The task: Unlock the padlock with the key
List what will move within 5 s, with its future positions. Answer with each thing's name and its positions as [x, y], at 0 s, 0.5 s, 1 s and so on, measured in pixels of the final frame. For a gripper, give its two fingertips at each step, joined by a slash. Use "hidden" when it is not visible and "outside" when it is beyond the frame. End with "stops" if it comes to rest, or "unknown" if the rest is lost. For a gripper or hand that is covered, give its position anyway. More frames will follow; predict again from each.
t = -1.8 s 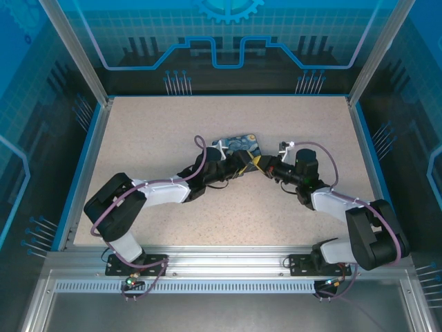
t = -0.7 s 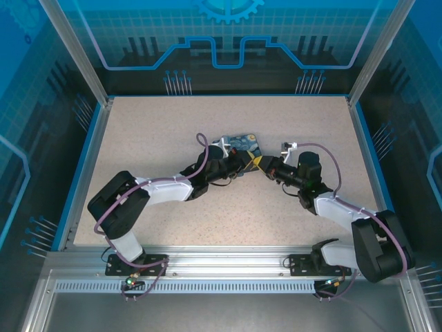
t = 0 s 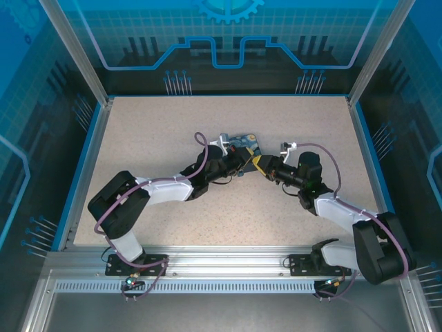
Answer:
small metal key: [251, 160] [252, 159] [253, 158] [251, 157] [251, 156] [250, 154] [250, 152] [250, 143] [248, 142] [246, 144] [245, 146]
robot's left gripper: [252, 153]/[252, 153] [251, 152]/[251, 152] [251, 153]/[251, 153] [251, 150]/[251, 150] [250, 149]/[250, 149] [249, 150]/[249, 150] [241, 156]/[246, 149] [228, 173]/[240, 171] [231, 184]/[246, 187] [234, 173]/[249, 178] [242, 166]/[256, 169]
robot's right gripper: [254, 160]/[255, 162] [253, 154]/[256, 161] [256, 153]/[257, 157] [253, 153]/[254, 156] [253, 153]/[254, 154] [254, 154]/[254, 154] [255, 153]/[255, 153] [255, 141]/[255, 141] [250, 143]/[250, 143] [247, 143]/[247, 143] [247, 146]/[247, 146]

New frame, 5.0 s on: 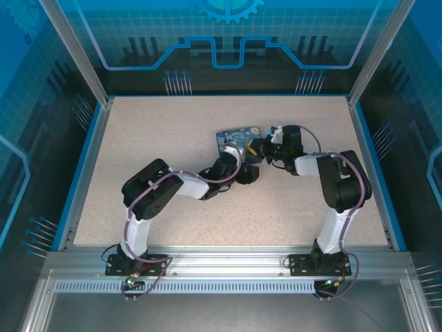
Starry Night tin box: [240, 147] [241, 145] [242, 142] [244, 141] [246, 140] stops
robot's left gripper: [242, 166]/[256, 169] [238, 163]/[251, 162] [232, 159]/[247, 164] [242, 158]/[257, 163] [243, 158]/[255, 158] [242, 156]/[253, 156] [244, 156]/[255, 156] [246, 157]/[255, 156] [246, 156]/[252, 154] [245, 156]/[249, 154] [246, 156]/[247, 155]

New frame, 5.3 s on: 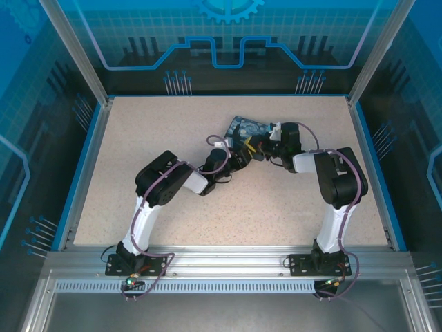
Starry Night tin box: [247, 138] [247, 138] [247, 138] [247, 138] [246, 140] [244, 142] [242, 147] [240, 151] stops
small metal key: [243, 142] [243, 142] [243, 142] [242, 142] [244, 141] [247, 148] [247, 175] [248, 178] [251, 174] [252, 170] [248, 167]
robot's left gripper: [245, 156]/[250, 154] [247, 157]/[252, 155] [245, 156]/[250, 154] [245, 156]/[248, 154] [244, 155]/[245, 155] [236, 157]/[236, 157] [234, 160]/[234, 159] [233, 159]/[233, 159] [238, 162]/[238, 161] stops
robot's right gripper: [246, 143]/[246, 143] [246, 143]/[246, 143] [246, 143]/[246, 143] [246, 143]/[246, 143] [245, 142]/[245, 142] [251, 146]/[251, 146] [251, 184]/[251, 184] [251, 178]/[251, 178] [255, 174]/[255, 174] [256, 172]/[256, 172] [252, 170]/[252, 170]

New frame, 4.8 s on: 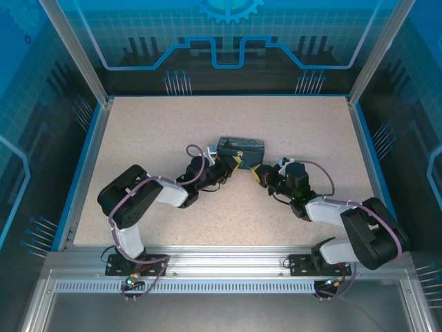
Starry Night tin box: [240, 153] [240, 153] [241, 152] [243, 151] [245, 151] [245, 151] [245, 150] [246, 147] [248, 144] [250, 142] [251, 141]
small blue padlock: [240, 160] [240, 160] [241, 161] [242, 162] [244, 167] [245, 169] [245, 169] hidden hidden hidden hidden
small metal key: [249, 167] [247, 166] [247, 165] [246, 166] [250, 163] [258, 154] [258, 145] [254, 146] stops
robot's left gripper: [239, 162]/[239, 161] [239, 162]/[239, 161] [239, 162]/[239, 162] [239, 162]/[239, 162] [239, 165]/[241, 162] [236, 169]/[247, 167] [236, 172]/[249, 175] [239, 169]/[252, 175] [245, 164]/[259, 168] [247, 160]/[259, 159] [249, 159]/[259, 157]
robot's right gripper: [253, 169]/[253, 169] [251, 167]/[251, 167] [251, 167]/[251, 167] [250, 169]/[250, 169] [251, 165]/[251, 165] [265, 153]/[265, 153] [259, 143]/[259, 143] stops

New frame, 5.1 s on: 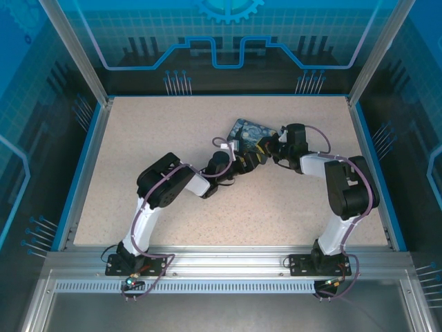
small metal key: [254, 143] [254, 143] [254, 142] [254, 142] [254, 142] [254, 142] [254, 142] [256, 147] [258, 155] [256, 172] [252, 175]
robot's left gripper: [250, 160]/[259, 158] [250, 160]/[258, 156] [242, 159]/[252, 154] [243, 158]/[255, 155] [247, 156]/[255, 155] [246, 156]/[251, 155] [247, 156]/[251, 155] [247, 156]/[250, 156] [248, 159]/[249, 158] [245, 161]/[245, 160] [244, 164]/[244, 163]
robot's right gripper: [257, 144]/[257, 144] [257, 144]/[257, 144] [257, 144]/[257, 144] [257, 143]/[257, 143] [258, 143]/[258, 143] [258, 143]/[258, 143] [257, 142]/[257, 142] [257, 142]/[257, 142] [260, 146]/[260, 146] [260, 177]/[260, 177] [256, 176]/[256, 176]

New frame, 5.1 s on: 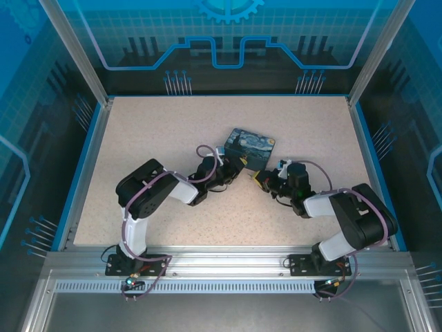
Starry Night tin box: [249, 149] [249, 149] [249, 149] [249, 149] [249, 149] [249, 149] [249, 149] [249, 148] [247, 147] [241, 145] [238, 146]
small metal key: [251, 175] [251, 173] [250, 170] [248, 168] [248, 167] [250, 168] [249, 167] [248, 166] [247, 164] stops
robot's right gripper: [254, 176]/[254, 176] [254, 173]/[254, 173] [253, 171]/[253, 171] [253, 168]/[253, 168] [253, 167]/[253, 167] [254, 169]/[254, 169] [254, 167]/[254, 167] [253, 166]/[253, 166] [251, 165]/[251, 165] [248, 159]/[248, 159] [247, 160]/[247, 160]

